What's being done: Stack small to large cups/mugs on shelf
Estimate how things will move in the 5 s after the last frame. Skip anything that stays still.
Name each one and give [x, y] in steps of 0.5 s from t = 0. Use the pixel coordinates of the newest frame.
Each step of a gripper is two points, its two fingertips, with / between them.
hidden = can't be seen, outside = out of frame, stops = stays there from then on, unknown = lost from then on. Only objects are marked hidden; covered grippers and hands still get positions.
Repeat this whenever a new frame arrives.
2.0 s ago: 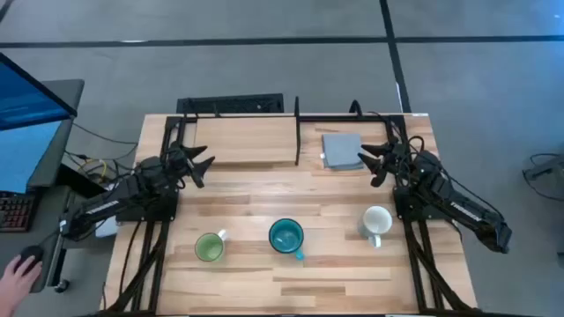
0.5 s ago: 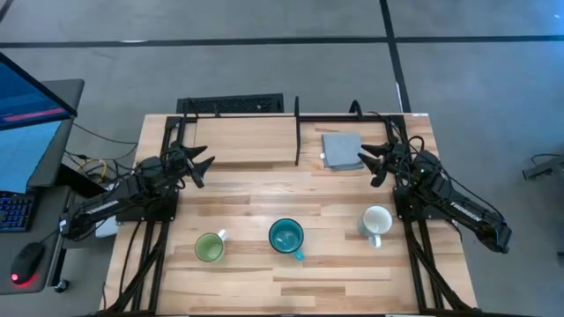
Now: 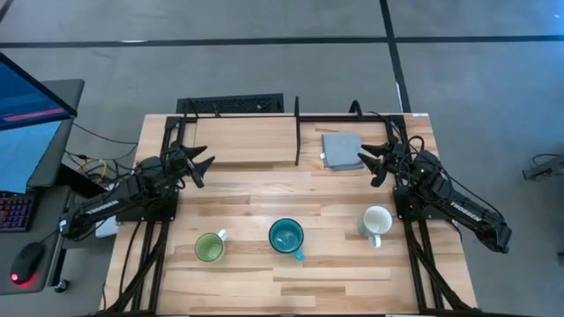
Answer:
robot's right gripper: [358, 154]/[361, 146] [358, 154]/[361, 146] [358, 154]/[361, 146] [358, 152]/[362, 145] [363, 146]/[366, 139] [375, 139]/[378, 131] [378, 131]/[378, 121] [374, 131]/[372, 121] [373, 130]/[370, 118] [373, 134]/[369, 118] [373, 170]/[374, 156]

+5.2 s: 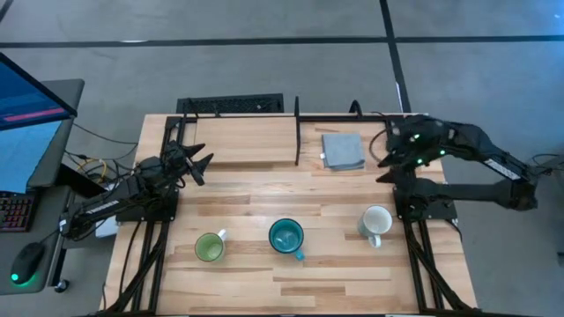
robot's right gripper: [375, 183]/[376, 168] [376, 208]/[376, 191] [375, 211]/[376, 194] [372, 217]/[374, 200] [373, 218]/[375, 201] [366, 222]/[368, 205] [366, 222]/[367, 206] [367, 222]/[369, 205] [370, 216]/[371, 207] [373, 212]/[373, 210] [372, 211]/[372, 211]

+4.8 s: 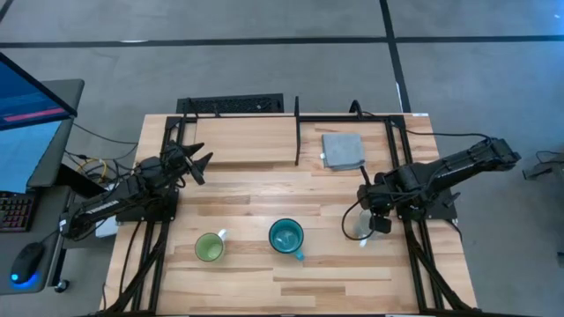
white mug: [370, 225] [367, 219] [344, 187] [321, 154] [292, 150] [280, 149] [274, 140] [276, 136] [279, 139] stops
robot's right gripper: [372, 211]/[372, 211] [369, 207]/[369, 207] [353, 179]/[353, 178] [324, 140]/[324, 139] [296, 136]/[296, 135] [278, 137]/[278, 137] [273, 128]/[273, 128] [287, 122]/[287, 121] [282, 126]/[282, 126] stops

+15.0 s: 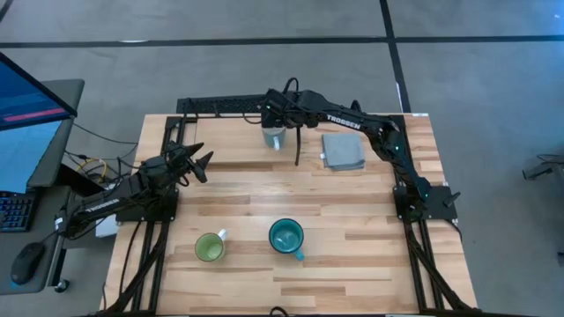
robot's left gripper: [204, 144]/[213, 151] [204, 144]/[213, 151] [204, 144]/[213, 151] [204, 144]/[212, 150] [204, 144]/[212, 150] [208, 145]/[215, 152] [211, 147]/[216, 154] [208, 143]/[213, 150] [201, 138]/[204, 149] [191, 151]/[193, 161] [198, 170]/[200, 181]
robot's right gripper: [280, 121]/[288, 121] [279, 114]/[287, 114] [278, 83]/[286, 79] [270, 87]/[275, 78] [282, 118]/[286, 107] [304, 144]/[306, 134] [312, 148]/[315, 139] [318, 160]/[321, 152] [314, 159]/[317, 152] [315, 153]/[319, 146] [318, 142]/[323, 136]

